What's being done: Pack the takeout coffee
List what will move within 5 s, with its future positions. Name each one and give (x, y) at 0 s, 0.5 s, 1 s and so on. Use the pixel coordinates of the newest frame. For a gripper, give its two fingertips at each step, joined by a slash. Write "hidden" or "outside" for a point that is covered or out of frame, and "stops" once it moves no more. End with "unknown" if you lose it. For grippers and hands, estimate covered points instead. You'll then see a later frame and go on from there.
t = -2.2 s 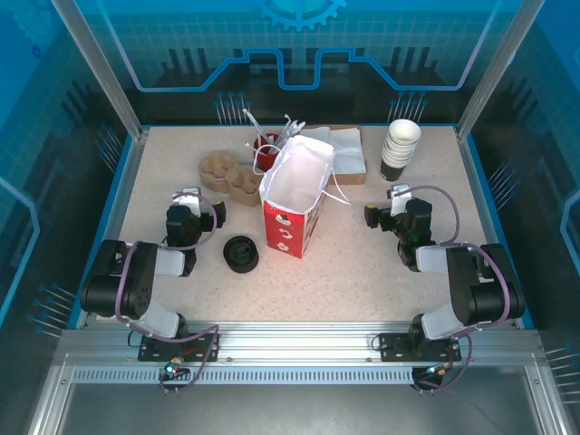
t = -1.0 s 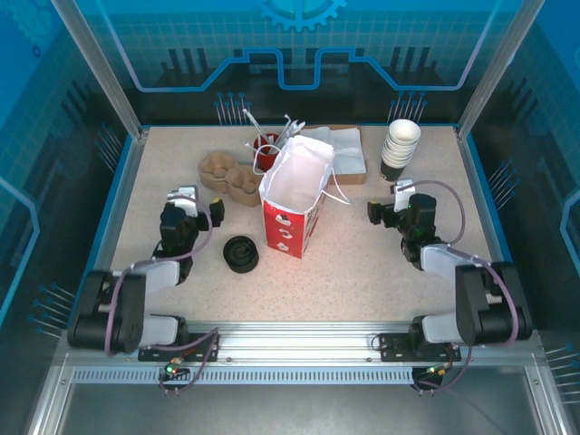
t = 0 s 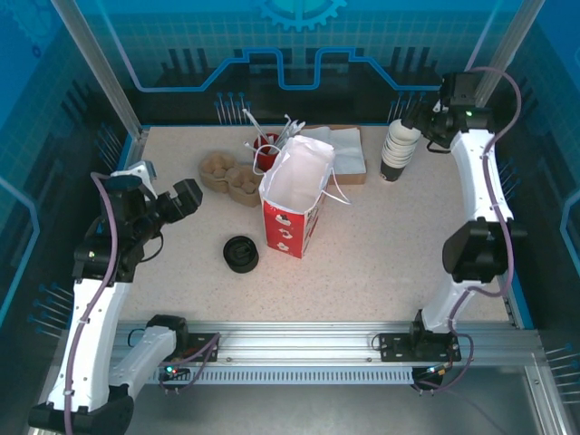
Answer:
green paper cup: (401, 139) (401, 138) (400, 138) (402, 130) (407, 110) (386, 172) (364, 232) (339, 262) (325, 266) (319, 267) (316, 267)
robot's left gripper: (161, 200)/(193, 187) (170, 207)/(201, 193) (173, 208)/(204, 194) (174, 209)/(204, 195) (175, 212)/(205, 199) (184, 223)/(211, 210) (198, 246)/(222, 231) (210, 254)/(233, 239) (212, 255)/(234, 242) stops
robot's right gripper: (410, 121)/(434, 134) (410, 127)/(424, 134) (414, 133)/(419, 136) (418, 129)/(418, 129) (428, 108)/(428, 108) (427, 147)/(427, 147) (380, 231)/(380, 231) (353, 254)/(353, 254) (341, 256)/(341, 256) (331, 258)/(337, 257) (326, 256)/(332, 255)

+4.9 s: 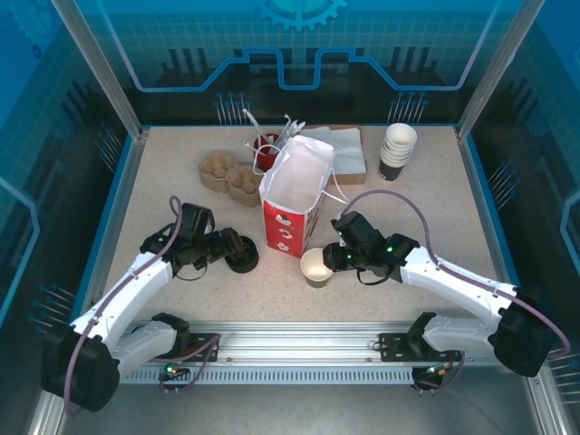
black plastic lid: (240, 251) (240, 251) (240, 251) (240, 251) (241, 249) (253, 251) (272, 255) (291, 258) (309, 254) (327, 251) (338, 251)
robot's left gripper: (214, 255)/(236, 243) (218, 256)/(235, 248) (222, 256)/(233, 252) (222, 255)/(231, 252) (224, 255)/(230, 253) (225, 246)/(229, 245) (237, 255)/(241, 255) (279, 253)/(283, 254) (308, 247)/(312, 248) (313, 248)/(317, 249) (317, 245)/(330, 248)
robot's right gripper: (327, 256)/(333, 256) (324, 255)/(333, 255) (329, 255)/(340, 254) (340, 249)/(351, 248) (342, 249)/(353, 249) (339, 248)/(349, 248) (334, 248)/(344, 247) (327, 254)/(339, 253) (333, 254)/(346, 253) (340, 249)/(350, 249) (349, 247)/(351, 248)

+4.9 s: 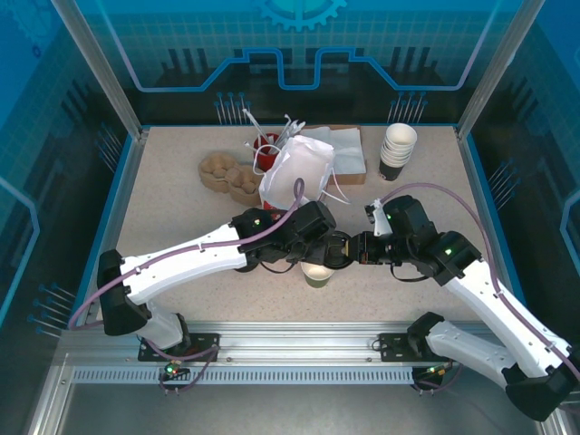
black plastic lid: (335, 250) (348, 254) (355, 258) (355, 259) (354, 259) (355, 259) (356, 258) (346, 255) (333, 252) (324, 250) (315, 257)
robot's left gripper: (315, 247)/(322, 248) (325, 232)/(344, 246) (335, 240)/(341, 267) (340, 251)/(337, 272) (341, 253)/(338, 267) (343, 258)/(339, 269) (342, 261)/(340, 265) (343, 253)/(343, 257) (325, 254)/(326, 257) (313, 252)/(315, 254) (303, 260)/(305, 260)
robot's right gripper: (348, 248)/(350, 249) (363, 248)/(364, 248) (365, 261)/(366, 261) (365, 261)/(366, 262) (363, 262)/(364, 263) (364, 262)/(365, 263) (365, 262)/(366, 263) (378, 235)/(388, 242) (378, 232)/(385, 238) (364, 241)/(370, 248) (354, 244)/(360, 249)

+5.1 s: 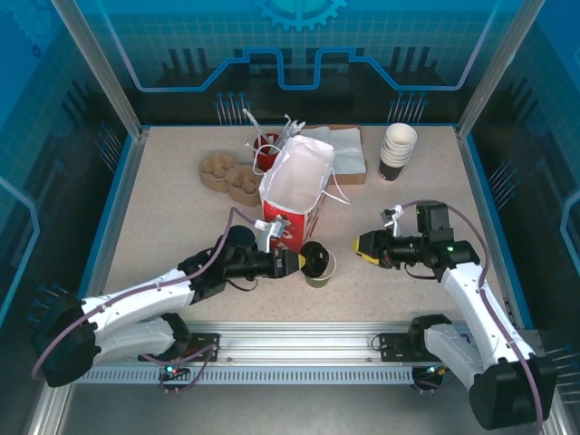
robot's left gripper: (302, 261)/(304, 261) (305, 259)/(307, 258) (305, 261)/(309, 260) (305, 264)/(310, 262) (302, 267)/(311, 263) (290, 269)/(304, 266) (296, 265)/(310, 262) (298, 263)/(312, 259) (300, 262)/(312, 258) stops
robot's right gripper: (352, 247)/(357, 252) (343, 249)/(349, 255) (338, 250)/(346, 258) (334, 253)/(344, 260) (332, 255)/(342, 261) (330, 257)/(341, 263) stops

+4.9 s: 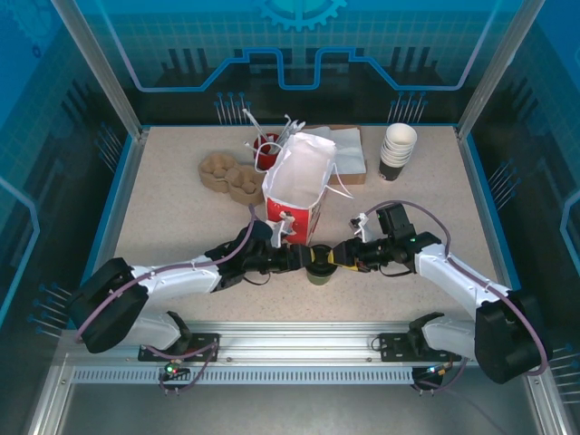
green paper cup: (320, 266) (320, 265) (318, 265) (316, 266) (310, 266) (302, 265) (295, 265) stops
black plastic lid: (321, 260) (320, 260) (319, 260) (317, 261) (310, 261) (302, 261) (296, 260) stops
robot's left gripper: (303, 260)/(314, 258) (303, 260)/(312, 258) (302, 261)/(310, 259) (300, 264)/(308, 261) (294, 267)/(304, 264) (286, 264)/(297, 261) (276, 263)/(289, 258) (273, 255)/(287, 251) (262, 250)/(277, 246) (253, 252)/(270, 248) (253, 252)/(269, 249)
robot's right gripper: (330, 260)/(338, 263) (329, 261)/(336, 264) (328, 262)/(334, 265) (327, 261)/(333, 264) (323, 263)/(329, 266) (312, 260)/(318, 263) (306, 258)/(316, 262) (321, 247)/(336, 249) (323, 207)/(342, 210) (316, 183)/(338, 188) (329, 186)/(334, 186)

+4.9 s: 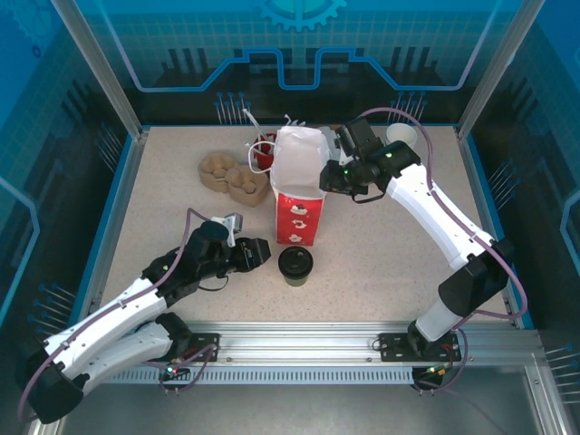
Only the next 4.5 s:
red and white paper bag: (299, 184) (335, 191) (357, 194) stops
robot's left gripper: (253, 252)/(269, 248) (252, 252)/(268, 248) (253, 250)/(270, 246) (254, 248)/(271, 244) (251, 238)/(269, 234) (234, 207)/(253, 200) (221, 188)/(242, 181) (203, 189)/(220, 176) (220, 189)/(232, 178) (225, 187)/(233, 179)
robot's right gripper: (325, 185)/(333, 187) (360, 182)/(360, 182) (391, 203)/(391, 203) (388, 196)/(388, 196) (385, 187)/(398, 191) (397, 165)/(412, 170) (390, 188)/(400, 190) (383, 194)/(392, 196) stops

